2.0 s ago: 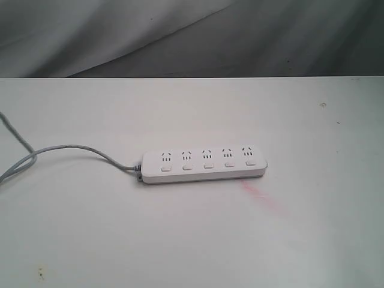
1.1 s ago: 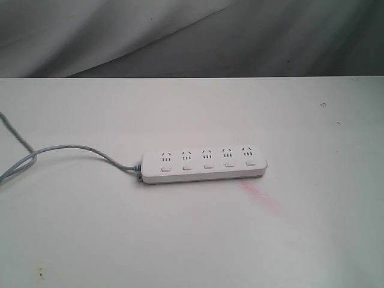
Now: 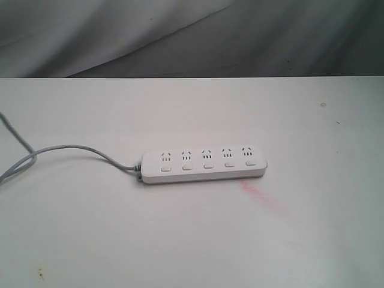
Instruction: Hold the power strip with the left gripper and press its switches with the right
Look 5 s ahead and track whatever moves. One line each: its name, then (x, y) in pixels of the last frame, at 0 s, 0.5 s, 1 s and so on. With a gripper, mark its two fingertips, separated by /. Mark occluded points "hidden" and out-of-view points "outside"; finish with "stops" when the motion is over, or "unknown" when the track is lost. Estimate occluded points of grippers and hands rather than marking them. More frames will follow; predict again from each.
robot's left gripper: outside outside outside (50, 78)/(50, 78) (121, 143)/(121, 143) (129, 120)/(137, 154) (142, 119)/(153, 154) (150, 126)/(159, 163) (148, 142)/(158, 180) (145, 152)/(156, 189) (147, 149)/(155, 186)

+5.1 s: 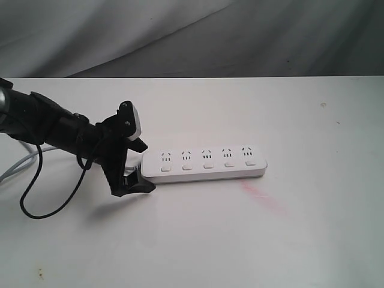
robot's left gripper: (146, 149)/(154, 188) (146, 153)/(153, 192) (148, 154)/(155, 192) (148, 157)/(153, 186) stops
robot's right gripper: outside outside outside outside outside outside outside outside outside (267, 123)/(267, 123) (206, 107)/(206, 107)

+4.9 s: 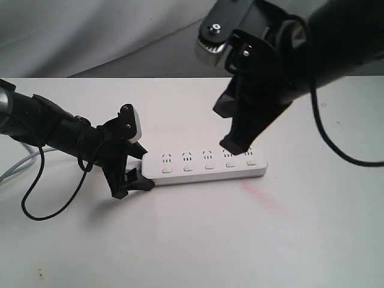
robot's right gripper: (221, 112)/(221, 112) (180, 135)/(180, 135) (163, 152)/(164, 148) (154, 149)/(163, 126) (162, 157)/(168, 132) (163, 164)/(169, 139) (162, 168)/(169, 144) (162, 169)/(169, 145) (162, 170)/(169, 146) (162, 173)/(169, 149) (164, 172)/(171, 149)

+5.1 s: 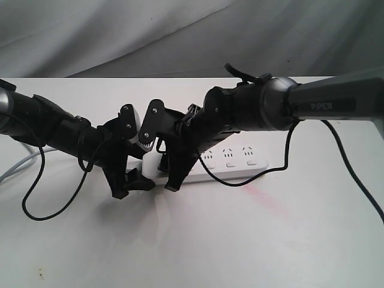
robot's right gripper: (166, 174)/(173, 151) (168, 170)/(176, 146) (167, 151)/(175, 126) (187, 164)/(194, 139) (187, 165)/(194, 141) (186, 167)/(194, 144) (187, 169)/(195, 146) (187, 171)/(195, 147) (182, 175)/(190, 152) (181, 172)/(188, 148) (179, 158)/(187, 132)

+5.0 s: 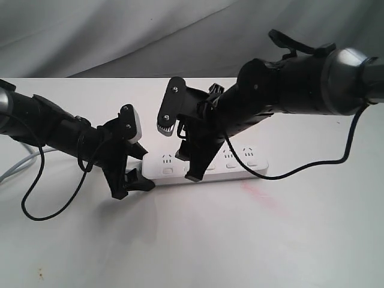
robot's right gripper: (179, 158)/(187, 132) (193, 156)/(202, 130) (202, 158)/(211, 132) (201, 162)/(210, 137) (206, 165)/(215, 141) (206, 165)/(215, 141) (206, 167)/(215, 143) (209, 167)/(217, 143) (210, 167)/(218, 143) (209, 168)/(218, 145) (206, 171)/(214, 148)

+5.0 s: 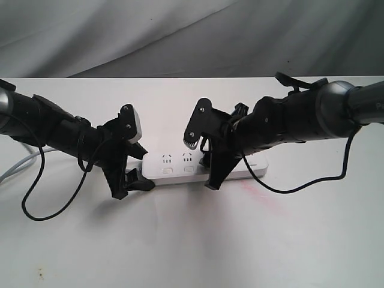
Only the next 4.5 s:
robot's right gripper: (206, 171)/(214, 148) (205, 171)/(214, 148) (205, 154)/(215, 129) (227, 160)/(238, 136) (228, 164)/(239, 141) (227, 166)/(238, 143) (227, 161)/(238, 139) (227, 165)/(238, 143) (229, 167)/(240, 145) (228, 167)/(239, 145)

